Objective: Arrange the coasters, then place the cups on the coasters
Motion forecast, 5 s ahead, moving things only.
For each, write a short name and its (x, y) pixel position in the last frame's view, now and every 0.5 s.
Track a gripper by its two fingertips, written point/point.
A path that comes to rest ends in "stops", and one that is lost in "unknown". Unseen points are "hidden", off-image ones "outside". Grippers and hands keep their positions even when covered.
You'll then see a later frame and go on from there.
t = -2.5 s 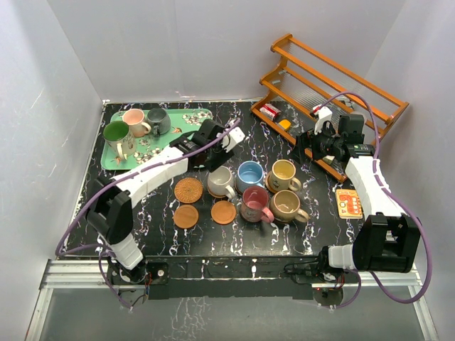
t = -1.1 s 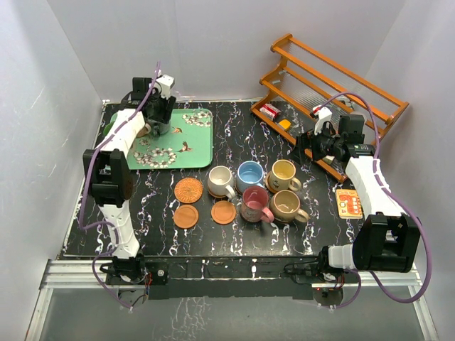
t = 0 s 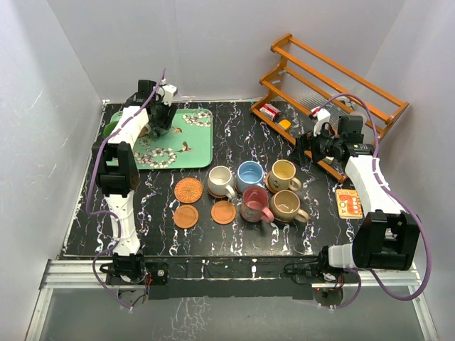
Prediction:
dark gray mug: (159, 124) (159, 128) (160, 133) (163, 138) (170, 143) (173, 145) (173, 143) (172, 143) (171, 146) (172, 150) (178, 155)
robot's left gripper: (159, 122)/(170, 127) (160, 122)/(169, 126) (166, 128)/(168, 129) (173, 138)/(175, 139) (182, 142)/(185, 142) (174, 133)/(186, 136) (169, 129)/(177, 140) (168, 141)/(170, 151) (168, 146)/(169, 150) (170, 150)/(170, 153) (171, 155)/(171, 156)

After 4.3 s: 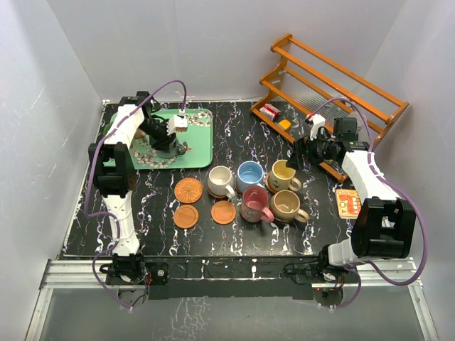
dark gray mug: (170, 147) (176, 153) (181, 159) (201, 189) (215, 209) (220, 211) stops
robot's left gripper: (170, 149)/(170, 152) (170, 153)/(170, 155) (177, 162)/(177, 164) (203, 198)/(202, 201) (217, 216)/(217, 218) (220, 218)/(220, 221) (224, 220)/(224, 222) (223, 221)/(223, 223) (221, 223)/(221, 226) (221, 222)/(221, 224) (221, 220)/(221, 222)

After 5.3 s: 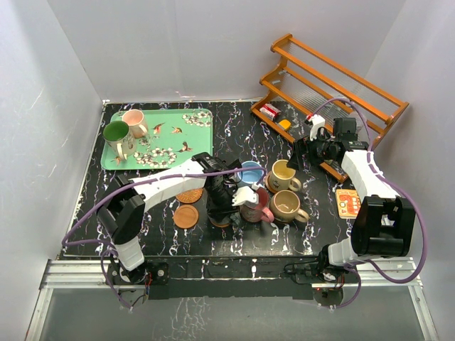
cream mug with green interior: (119, 139) (119, 139) (119, 139) (119, 139) (119, 139) (119, 139) (119, 140) (119, 140) (119, 141) (123, 143) (143, 156)
robot's left gripper: (220, 216)/(220, 222) (220, 209)/(219, 220) (191, 158)/(198, 171) (135, 122)/(150, 128) (133, 117)/(145, 123) (135, 118)/(145, 124) (121, 129)/(130, 134) (123, 134)/(128, 138) (127, 140)/(129, 141) (129, 143)/(130, 144) (153, 149)/(154, 150)

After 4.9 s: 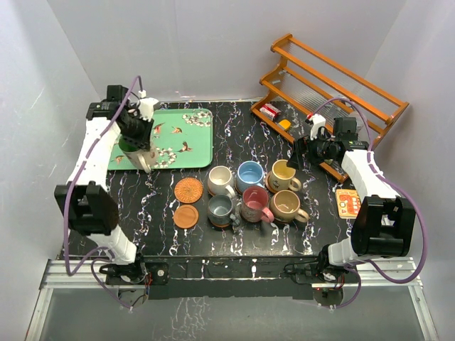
cream mug with green interior: (139, 152) (170, 179) (178, 179) (180, 181) (183, 183) (184, 184) stops
robot's left gripper: (148, 148)/(150, 149) (180, 175)/(182, 176) (187, 174)/(189, 175) (195, 181)/(197, 182) (193, 179)/(195, 180) (194, 180)/(196, 181) (195, 181)/(197, 182) (196, 183)/(198, 184) (197, 184)/(200, 185) (197, 183)/(202, 185) (193, 178)/(203, 180)

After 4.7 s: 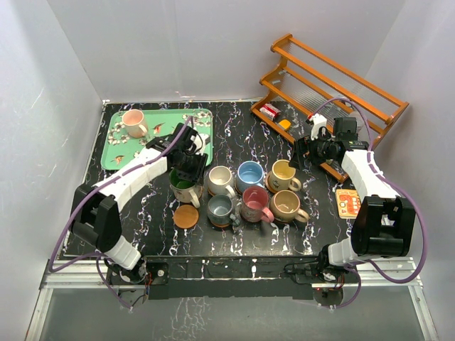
light pink mug: (136, 123) (136, 123) (136, 123) (136, 123) (136, 123) (136, 123) (135, 126) (132, 131) (130, 139) (134, 153) (148, 173)
robot's left gripper: (196, 182)/(203, 184) (185, 170)/(199, 172) (162, 146)/(180, 152) (127, 114)/(148, 118) (121, 109)/(136, 112) (129, 118)/(141, 121) (132, 126)/(142, 131) (131, 133)/(136, 136) (132, 137)/(133, 137) (133, 153)/(134, 154) (148, 177)/(149, 178)

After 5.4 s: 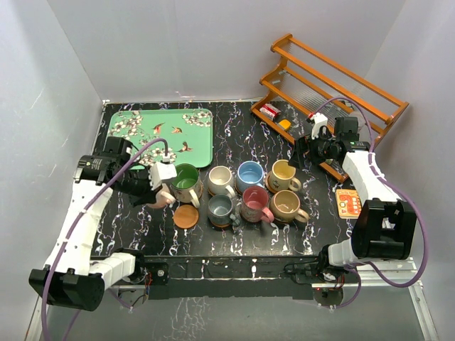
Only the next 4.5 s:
light pink mug: (159, 195) (171, 212) (183, 215) stops
robot's left gripper: (156, 200)/(157, 201) (170, 217)/(170, 218) (181, 220)/(181, 222) (184, 220)/(184, 222) (184, 221)/(184, 223) (184, 219)/(184, 230) (178, 195)/(183, 212) (145, 147)/(165, 160) (112, 128)/(142, 134) (100, 111)/(131, 114)
robot's right gripper: (289, 162)/(307, 155) (289, 163)/(308, 155) (289, 164)/(308, 156) (289, 164)/(308, 156) (289, 164)/(308, 157) (289, 164)/(308, 156) (294, 157)/(313, 149) (303, 133)/(326, 124) (312, 124)/(337, 114) (315, 114)/(342, 103)

